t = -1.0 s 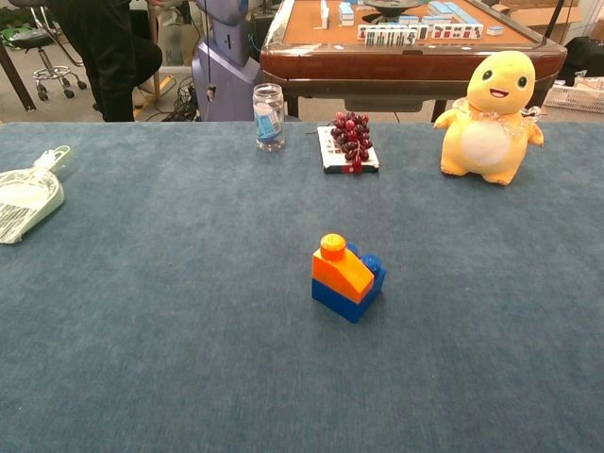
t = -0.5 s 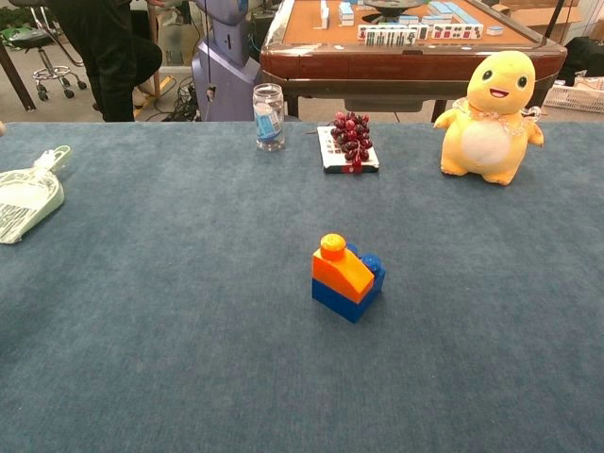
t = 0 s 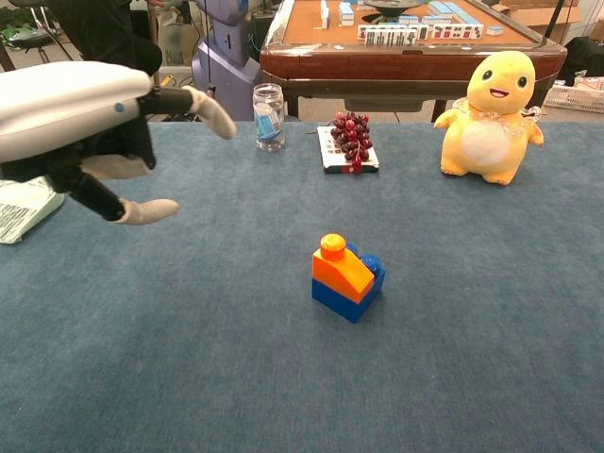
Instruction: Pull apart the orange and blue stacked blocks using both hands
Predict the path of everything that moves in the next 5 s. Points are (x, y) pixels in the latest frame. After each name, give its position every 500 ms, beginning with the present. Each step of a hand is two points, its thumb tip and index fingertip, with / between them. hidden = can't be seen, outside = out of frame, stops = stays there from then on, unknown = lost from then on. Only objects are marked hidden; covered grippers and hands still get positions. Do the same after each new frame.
orange sloped block: (341, 269) (341, 269) (341, 269) (341, 269) (341, 269) (341, 269) (341, 269) (341, 268) (336, 265) (321, 233) (279, 189)
blue square block: (349, 285) (349, 285) (349, 285) (349, 285) (349, 285) (349, 285) (350, 285) (349, 285) (348, 285) (338, 256) (303, 207)
left hand: (176, 206)/(231, 135) (305, 241)/(369, 167) (321, 259)/(382, 193) (319, 280)/(378, 223) (322, 282)/(371, 235) (323, 282)/(364, 246) (325, 280)/(357, 253) (327, 278)/(353, 255) (327, 275)/(350, 254) (314, 247)/(333, 221) (276, 201)/(288, 175)

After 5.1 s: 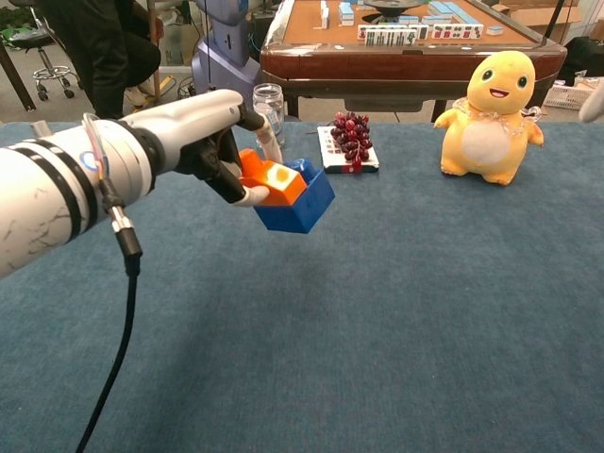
orange sloped block: (270, 180) (256, 146) (264, 115) (270, 107) (273, 108) (276, 109) (278, 111) (273, 114) (267, 146) (272, 260) (267, 288)
blue square block: (294, 197) (282, 163) (291, 129) (297, 121) (301, 122) (305, 122) (309, 126) (322, 139) (363, 167) (412, 235) (352, 236)
left hand: (267, 192)/(277, 165) (256, 152)/(258, 129) (267, 116)/(265, 96) (275, 106)/(271, 89) (278, 106)/(274, 90) (281, 107)/(278, 90) (282, 109)/(279, 92) (277, 112)/(275, 95) (270, 147)/(268, 127) (282, 241)/(285, 161) (192, 194)/(188, 98)
right hand: (602, 189)/(582, 118) (511, 161)/(485, 94) (422, 146)/(406, 87) (367, 130)/(363, 76) (342, 134)/(344, 81) (315, 142)/(324, 90) (303, 143)/(317, 90) (318, 157)/(332, 103) (362, 186)/(370, 132) (422, 220)/(412, 151) (480, 191)/(469, 92)

